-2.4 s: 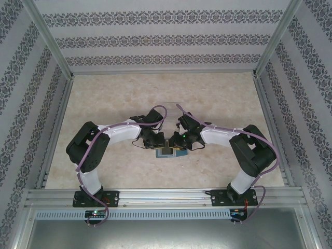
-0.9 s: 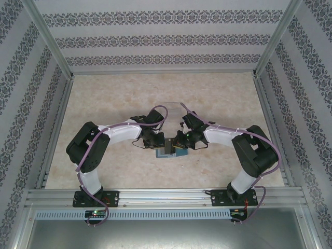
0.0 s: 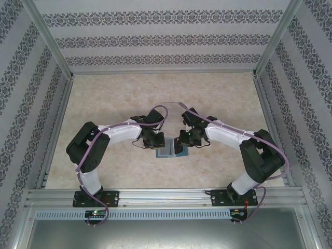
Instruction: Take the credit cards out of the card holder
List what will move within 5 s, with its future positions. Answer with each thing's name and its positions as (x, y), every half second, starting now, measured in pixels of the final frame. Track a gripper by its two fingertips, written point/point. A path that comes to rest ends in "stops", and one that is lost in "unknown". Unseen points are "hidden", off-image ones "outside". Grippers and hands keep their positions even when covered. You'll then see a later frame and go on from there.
black credit card: (178, 146) (177, 146) (177, 145) (175, 137) (173, 127) (171, 116) (171, 118) stops
robot's left gripper: (162, 147)/(164, 146) (162, 147)/(164, 146) (161, 147)/(163, 147) (158, 148)/(160, 147) (155, 144)/(158, 144) (147, 144)/(150, 144) (145, 142)/(148, 141) (144, 141)/(147, 140) (144, 139)/(147, 138) (145, 139)/(147, 138) (146, 137)/(149, 136)
robot's right gripper: (181, 145)/(181, 145) (176, 145)/(177, 145) (176, 143)/(177, 143) (175, 138)/(176, 138) (173, 127)/(173, 127) (171, 115)/(172, 115) (171, 108)/(171, 108) (172, 113)/(172, 113) (172, 118)/(172, 118) (171, 116)/(171, 114) (171, 109)/(171, 106)

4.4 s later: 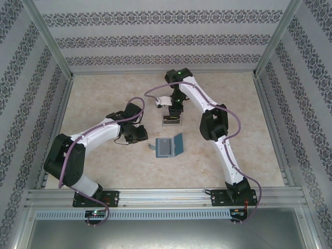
robot's left gripper: (144, 139)/(147, 138) (145, 138)/(148, 137) (152, 137)/(155, 136) (157, 140)/(159, 139) (157, 142)/(159, 142) (155, 146)/(156, 146) stops
robot's right gripper: (171, 117)/(171, 115) (171, 109)/(171, 106) (169, 112)/(171, 109) (170, 117)/(172, 117) (166, 127)/(168, 127) (160, 137)/(163, 137) (158, 142)/(162, 143) (157, 148)/(161, 148) (156, 148)/(162, 148) (159, 147)/(167, 147) (163, 147)/(171, 146)

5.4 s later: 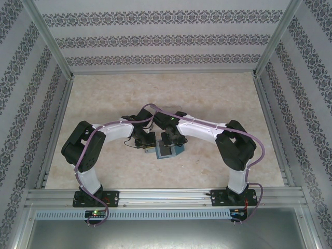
robot's left gripper: (155, 147)/(156, 146) (155, 146)/(156, 146) (155, 146)/(156, 146) (156, 146)/(157, 145) (158, 144)/(160, 144) (161, 143)/(163, 143) (166, 146)/(168, 146) (165, 148)/(166, 148) stops
robot's right gripper: (167, 146)/(173, 145) (174, 145)/(175, 145) (178, 145)/(183, 144) (180, 145)/(184, 144) (179, 145)/(184, 144) (176, 142)/(180, 142) (168, 143)/(171, 143) (166, 143)/(169, 143) (168, 145)/(170, 145) stops

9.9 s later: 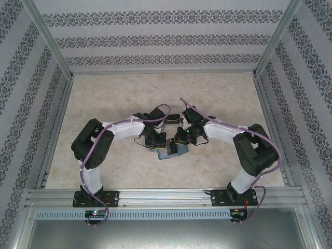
black credit card: (172, 146) (175, 146) (178, 145) (177, 146) (177, 146) (178, 147) (177, 144) (175, 137) (173, 126) (172, 121) (172, 117)
robot's left gripper: (164, 148)/(165, 148) (164, 148)/(165, 148) (164, 148)/(165, 148) (164, 148)/(165, 148) (164, 148)/(165, 148) (164, 148)/(165, 148) (162, 148)/(164, 148) (161, 145)/(163, 144) (155, 144)/(157, 144) (151, 145)/(153, 144) (149, 144)/(151, 143)
robot's right gripper: (174, 142)/(174, 142) (178, 140)/(178, 141) (177, 140)/(177, 140) (172, 141)/(173, 141) (174, 144)/(175, 144) (176, 145)/(176, 145) (176, 142)/(176, 142) (174, 134)/(175, 134) (171, 124)/(171, 123) (171, 121)/(171, 121) (170, 113)/(170, 113)

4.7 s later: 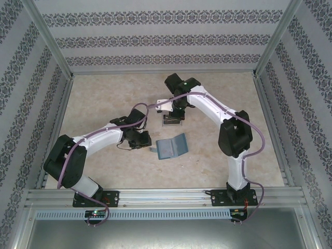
robot's left gripper: (149, 145)/(151, 144) (148, 144)/(150, 143) (148, 143)/(150, 143) (147, 143)/(149, 143) (148, 143)/(150, 143) (151, 139)/(154, 139) (157, 144)/(159, 144) (155, 148)/(157, 147) (154, 150)/(155, 150) stops
robot's right gripper: (171, 117)/(171, 117) (169, 112)/(169, 112) (169, 114)/(169, 114) (169, 115)/(169, 114) (170, 113)/(170, 111) (167, 109)/(168, 108) (168, 119)/(169, 119) (165, 135)/(166, 135) (157, 143)/(160, 143) (157, 148)/(161, 148) (159, 148)/(165, 148)

